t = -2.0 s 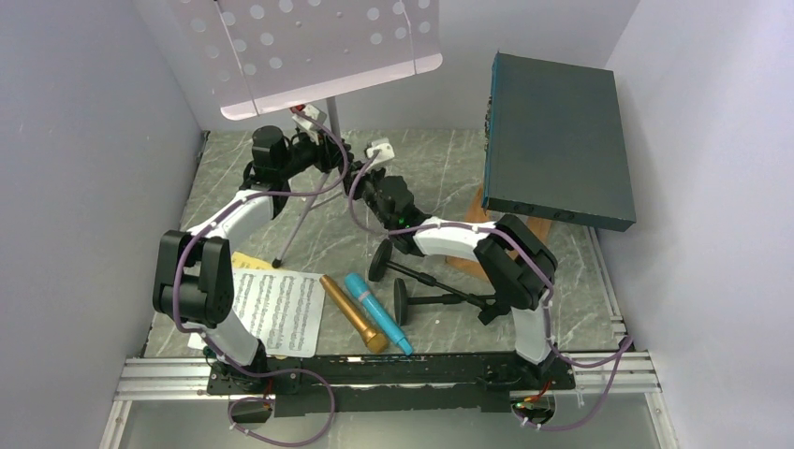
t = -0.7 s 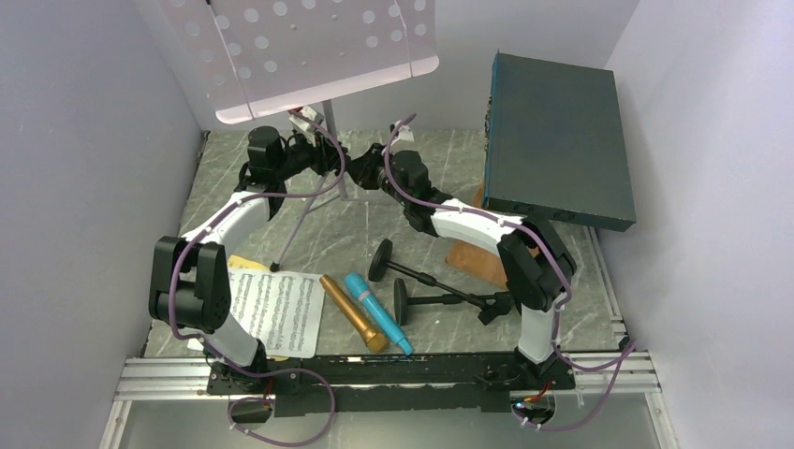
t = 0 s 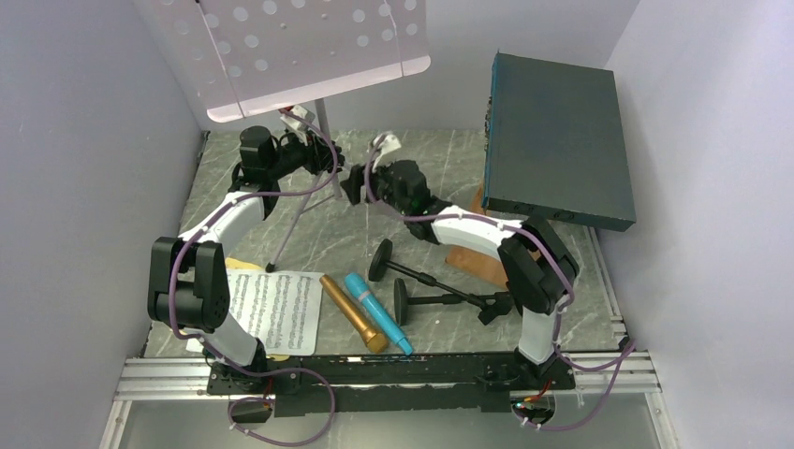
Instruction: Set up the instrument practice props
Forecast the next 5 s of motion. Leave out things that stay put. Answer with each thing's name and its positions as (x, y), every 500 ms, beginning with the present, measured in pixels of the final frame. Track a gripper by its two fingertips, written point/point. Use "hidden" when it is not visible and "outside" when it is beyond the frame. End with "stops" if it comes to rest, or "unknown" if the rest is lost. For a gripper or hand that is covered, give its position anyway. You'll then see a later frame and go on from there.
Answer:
pink music stand: (304, 105) (304, 105) (306, 106) (309, 106) (314, 105) (325, 99) (336, 93) stops
robot's left gripper: (335, 145)/(339, 148) (336, 145)/(340, 148) (335, 145)/(339, 148) (338, 145)/(342, 148) (339, 146)/(343, 150) (346, 148)/(349, 151) (362, 143)/(364, 147) (365, 140)/(367, 144) (365, 137)/(370, 150) (322, 139)/(345, 149) (266, 227)/(298, 214)
robot's right gripper: (341, 183)/(364, 173) (333, 178)/(350, 156) (331, 167)/(340, 158) (341, 166)/(342, 166) (347, 177)/(357, 185) (364, 187)/(387, 180) (375, 192)/(397, 183) (375, 190)/(396, 183) (376, 194)/(397, 186) (375, 199)/(397, 191) (379, 197)/(408, 187)

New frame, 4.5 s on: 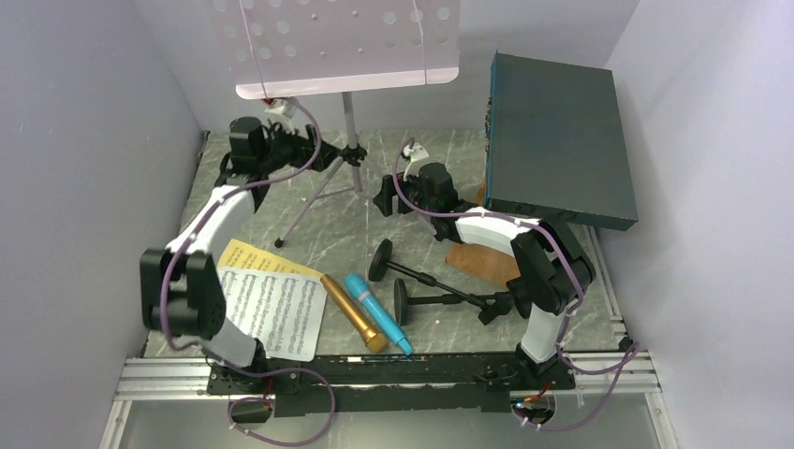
white sheet music: (261, 313) (261, 313) (261, 313) (261, 313) (261, 313) (262, 312) (265, 310) (266, 311) (266, 311) (267, 309) (287, 304)
robot's left gripper: (316, 143)/(341, 151) (265, 236)/(297, 221) (257, 298)/(280, 266) (252, 315)/(264, 281) (258, 321)/(264, 296) (260, 321)/(264, 303) (260, 320)/(264, 303) (259, 318)/(264, 299) (251, 304)/(259, 278) (250, 300)/(262, 273) (268, 232)/(289, 220)
robot's right gripper: (375, 199)/(397, 191) (379, 197)/(408, 187) (322, 249)/(344, 229) (299, 280)/(312, 268) (289, 279)/(301, 268) (290, 282)/(302, 272) (296, 296)/(306, 290) (290, 287)/(299, 283) (291, 284)/(295, 281) (295, 286)/(296, 286) (305, 257)/(305, 257)

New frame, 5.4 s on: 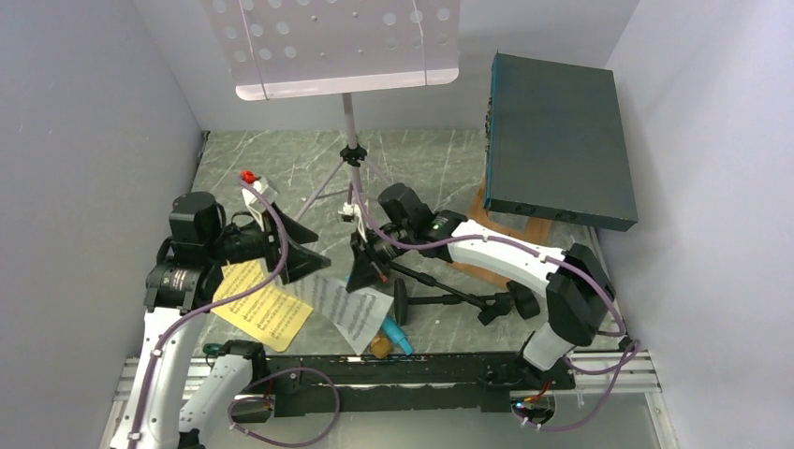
white sheet music: (334, 306) (328, 310) (328, 317) (328, 316) (325, 312) (325, 306) (330, 273) (327, 232) (330, 206) (333, 191) (325, 174)
robot's left gripper: (317, 236)/(329, 259) (350, 265)/(350, 284) (355, 288)/(356, 298) (355, 291)/(356, 299) (350, 296)/(350, 301) (347, 292)/(347, 292) (336, 244)/(336, 244) (322, 207)/(322, 207) (306, 193)/(306, 193) (273, 191)/(273, 191) (259, 179)/(259, 179)
robot's right gripper: (347, 288)/(347, 288) (364, 299)/(364, 299) (365, 302)/(365, 302) (366, 302)/(366, 302) (363, 295)/(363, 295) (367, 284)/(368, 270) (394, 222)/(412, 204) (405, 201)/(431, 189) (365, 236)/(367, 221) (372, 212)/(358, 197) (364, 195)/(352, 189)

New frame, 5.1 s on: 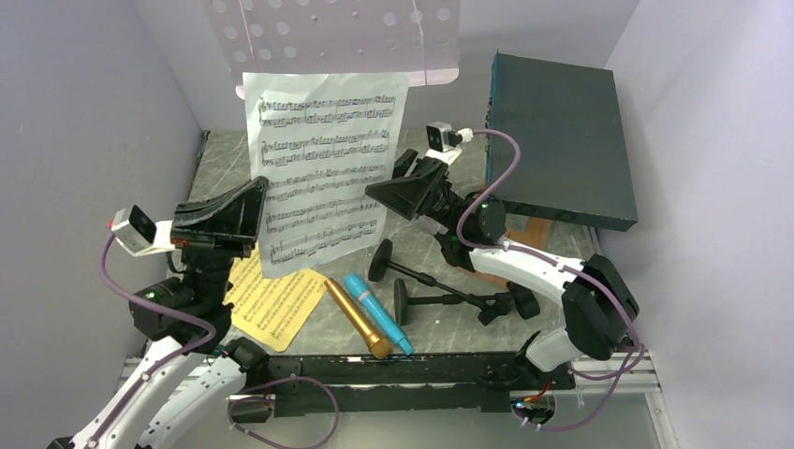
white sheet music: (323, 170) (332, 88) (329, 55) (326, 33) (323, 26) (321, 19) (317, 17) (315, 17) (313, 17) stops
robot's left gripper: (264, 174)/(264, 174) (233, 131)/(263, 123) (218, 70)/(275, 65) (224, 88)/(271, 80) (208, 59)/(232, 51) (225, 53)/(237, 46) (237, 34)/(243, 32) (243, 29)/(246, 28) stops
robot's right gripper: (366, 187)/(353, 180) (360, 97)/(360, 97) (345, 14)/(345, 14) (347, 24)/(347, 24) outside outside outside stops

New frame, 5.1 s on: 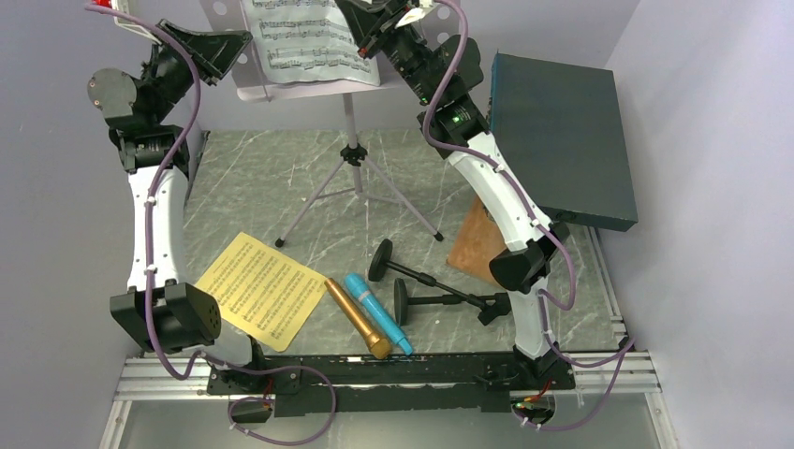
white sheet music: (306, 17) (295, 19) (281, 21) stops
robot's left gripper: (248, 33)/(248, 33) (246, 34)/(246, 34) (247, 35)/(247, 35) (247, 36)/(247, 36) (242, 44)/(252, 47) (217, 100)/(251, 100) (254, 275)/(282, 252) (259, 302)/(270, 270) (258, 318)/(265, 285) stops
robot's right gripper: outside outside (302, 12)/(302, 12) (301, 11)/(301, 10) (295, 17)/(309, 3) (352, 63)/(391, 34) (317, 246)/(338, 223) (300, 257)/(316, 246) (304, 271)/(321, 262) (297, 287)/(312, 282) (289, 279)/(302, 280)

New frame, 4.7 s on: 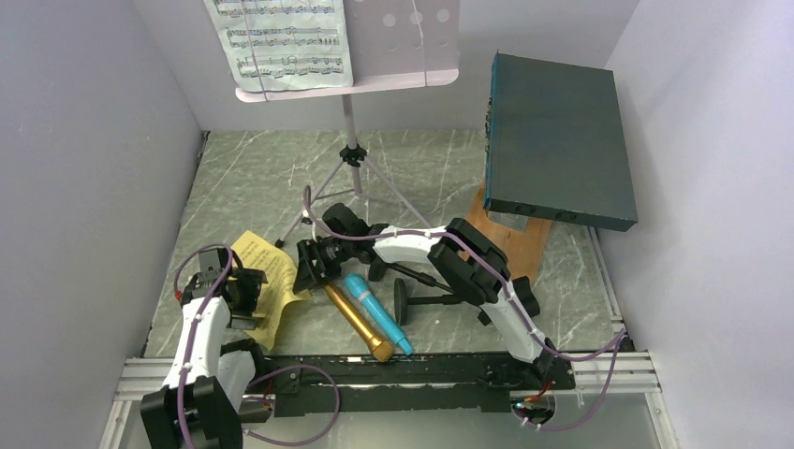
yellow sheet music: (254, 287) (263, 289) (263, 289) (302, 255) (343, 220) (375, 193) (385, 223) (387, 245) (387, 243) (389, 243) (390, 217)
robot's left gripper: (259, 319)/(265, 286) (260, 318)/(265, 285) (258, 316)/(266, 280) (239, 279)/(254, 244) (276, 219)/(290, 201) (315, 212)/(316, 210) (337, 212)/(335, 213) (339, 225)/(333, 211) (344, 242)/(343, 222) (357, 236)/(351, 218) (349, 208)/(338, 202)
robot's right gripper: (294, 290)/(308, 287) (289, 275)/(303, 278) (297, 273)/(298, 273) (300, 264)/(300, 264) (350, 213)/(350, 212) (383, 209)/(383, 209) (403, 224)/(403, 224) (399, 226)/(399, 226) (398, 225)/(398, 225) (400, 241)/(400, 241) (412, 250)/(412, 250)

